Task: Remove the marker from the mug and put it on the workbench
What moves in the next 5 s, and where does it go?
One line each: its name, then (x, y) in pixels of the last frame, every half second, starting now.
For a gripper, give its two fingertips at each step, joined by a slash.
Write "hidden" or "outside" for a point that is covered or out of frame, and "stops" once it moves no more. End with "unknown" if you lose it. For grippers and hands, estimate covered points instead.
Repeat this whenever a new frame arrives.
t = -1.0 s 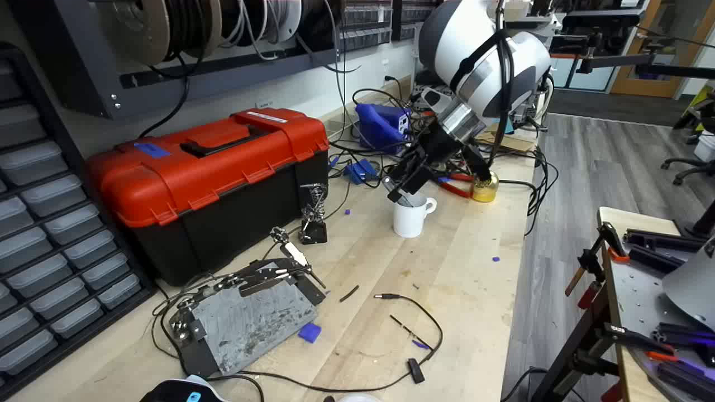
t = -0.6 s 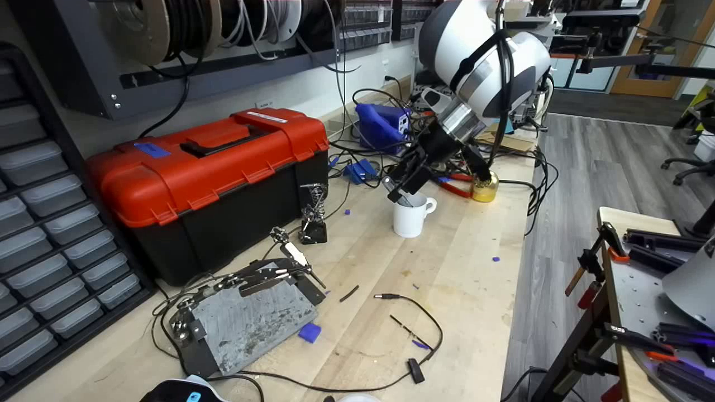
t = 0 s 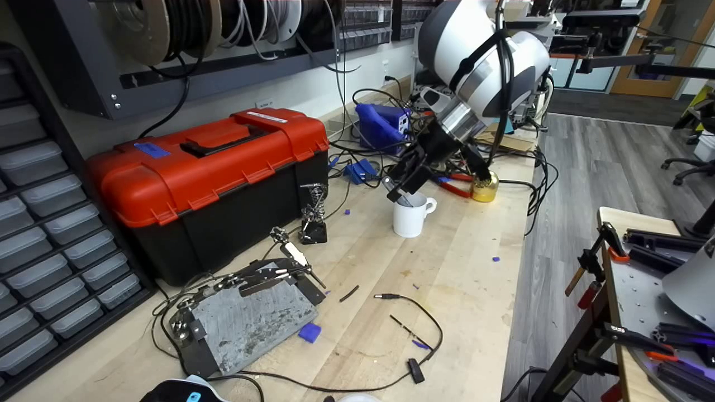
grey marker with black cap: (407, 204) (407, 202) (407, 202) (405, 202) (403, 201) (400, 199) (399, 190) (396, 178) (388, 172) (379, 169) (372, 175)
gripper: (392, 179)/(393, 199) (384, 175)/(387, 196) (384, 175)/(387, 196) (383, 184)/(384, 196) (382, 188)/(383, 194) (378, 189)/(380, 196) (377, 175)/(379, 182) (374, 161)/(376, 168) (365, 154)/(366, 161) (357, 155)/(358, 163) (345, 148)/(344, 155)

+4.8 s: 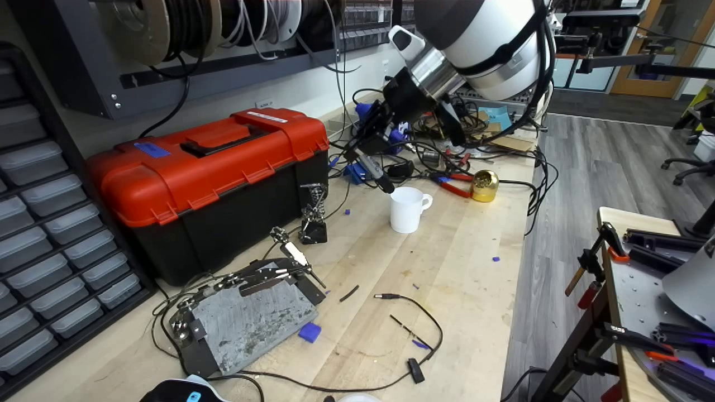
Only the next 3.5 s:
grey marker with black cap: (373, 170) (371, 182) (391, 207) (403, 229) (415, 251) (426, 274) (426, 295) (426, 297)
gripper: (350, 151)/(349, 158) (345, 163)/(343, 168) (362, 192)/(361, 197) (378, 211)/(378, 216) (397, 230)/(397, 235) (409, 238)/(410, 247) (410, 229)/(414, 247) (409, 227)/(414, 247)

